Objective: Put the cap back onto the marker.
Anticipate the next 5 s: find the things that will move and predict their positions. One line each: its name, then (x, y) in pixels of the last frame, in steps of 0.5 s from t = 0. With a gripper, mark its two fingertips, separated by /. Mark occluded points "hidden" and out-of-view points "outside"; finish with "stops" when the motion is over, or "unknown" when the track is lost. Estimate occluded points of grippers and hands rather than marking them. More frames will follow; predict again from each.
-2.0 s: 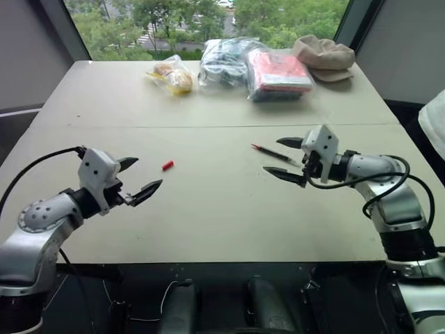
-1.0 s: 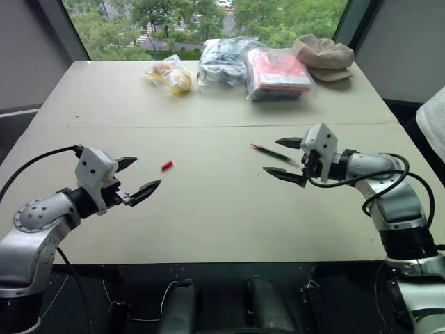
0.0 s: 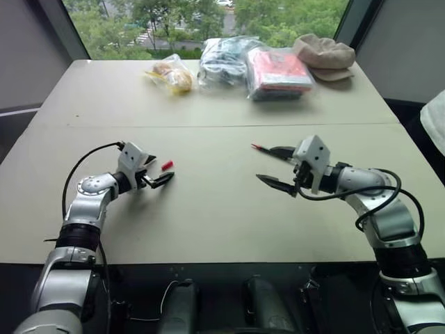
red marker cap: (168, 166) (168, 166) (168, 166) (165, 168) (165, 170) (164, 172) (165, 169) (166, 166) (174, 153) (186, 153) (189, 154)
black marker with red tip: (276, 155) (276, 155) (276, 155) (276, 155) (276, 155) (276, 155) (274, 155) (269, 154) (252, 143) (236, 149) (232, 151)
left gripper: (156, 157)/(175, 173) (162, 156)/(176, 168) (170, 160)/(175, 165) (169, 163)/(172, 168) (169, 166)/(173, 170) (168, 167)/(172, 171) (169, 165)/(173, 169) (170, 161)/(174, 166) (179, 149)/(182, 155) (191, 149)/(194, 155) (195, 151)/(197, 157)
right gripper: (268, 149)/(256, 175) (272, 149)/(257, 174) (274, 149)/(257, 173) (280, 139)/(264, 159) (282, 142)/(268, 159) (281, 146)/(268, 161) (277, 149)/(267, 159) (270, 153)/(268, 157) (256, 140)/(255, 145) (241, 145)/(241, 151) (238, 148)/(237, 154)

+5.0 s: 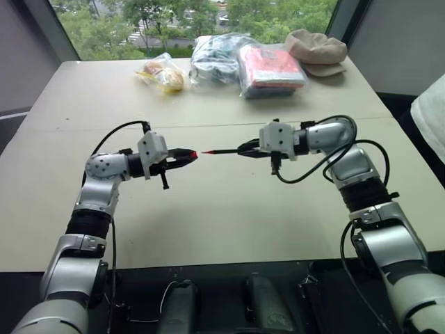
red marker cap: (189, 154) (193, 158) (195, 159) (196, 163) (197, 166) (193, 168) (191, 166) stops
black marker with red tip: (232, 151) (229, 155) (228, 157) (227, 161) (225, 164) (221, 167) (218, 165) stops
left gripper: (195, 151)/(197, 157) (199, 153)/(201, 160) (201, 155)/(203, 162) (202, 159)/(203, 165) (202, 163)/(204, 168) (199, 165)/(200, 171) (197, 164)/(198, 169) stops
right gripper: (238, 148)/(237, 154) (236, 151)/(235, 157) (234, 154)/(233, 159) (232, 157)/(231, 163) (229, 161)/(229, 166) (225, 163)/(225, 169) (223, 162)/(223, 167) stops

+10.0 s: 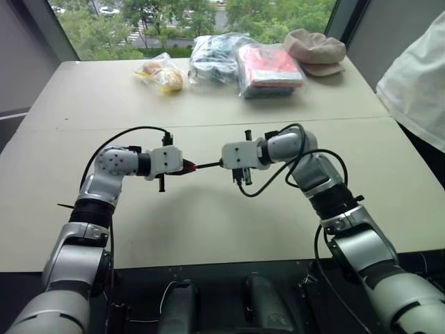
red marker cap: (190, 168) (190, 158) (191, 165) (193, 168) (193, 168) (194, 164) (193, 164) (191, 164) (195, 164) (200, 159) (202, 159)
black marker with red tip: (216, 164) (217, 157) (218, 163) (219, 166) (220, 165) (220, 161) (219, 161) (218, 161) (221, 161) (227, 156) (229, 157)
left gripper: (195, 164)/(196, 170) (195, 154)/(197, 160) (195, 161)/(197, 168) (197, 164)/(199, 170) (198, 164)/(200, 170) (199, 161)/(200, 166) (198, 161)/(199, 167) (197, 161)/(197, 167) (200, 160)/(201, 166) (204, 155)/(207, 161) (207, 156)/(209, 161)
right gripper: (219, 161)/(220, 166) (221, 154)/(221, 159) (221, 159)/(221, 165) (222, 162)/(222, 168) (222, 162)/(222, 168) (222, 158)/(223, 164) (222, 158)/(222, 164) (221, 158)/(222, 164) (225, 157)/(225, 164) (229, 153)/(230, 159) (232, 154)/(232, 159)

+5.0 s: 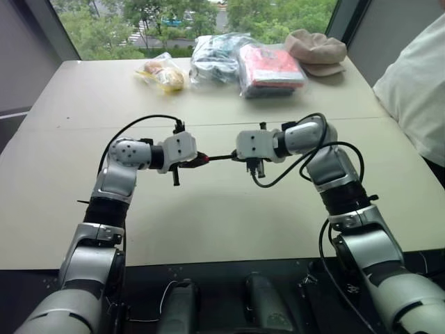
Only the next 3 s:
red marker cap: (202, 159) (204, 161) (175, 182) (213, 158) (282, 125) (343, 141) (332, 150)
black marker with red tip: (229, 157) (231, 158) (199, 176) (237, 158) (300, 141) (352, 157) (339, 170)
left gripper: (207, 156)/(209, 161) (209, 157)/(211, 163) (219, 131)/(217, 168) (181, 134)/(197, 166) (194, 135)/(213, 161) (223, 134)/(238, 162) (227, 143)/(239, 171)
right gripper: (232, 154)/(232, 159) (233, 155)/(234, 161) (201, 173)/(202, 177) (241, 155)/(241, 161) (305, 144)/(302, 148) (353, 150)/(348, 154) (350, 153)/(332, 173)

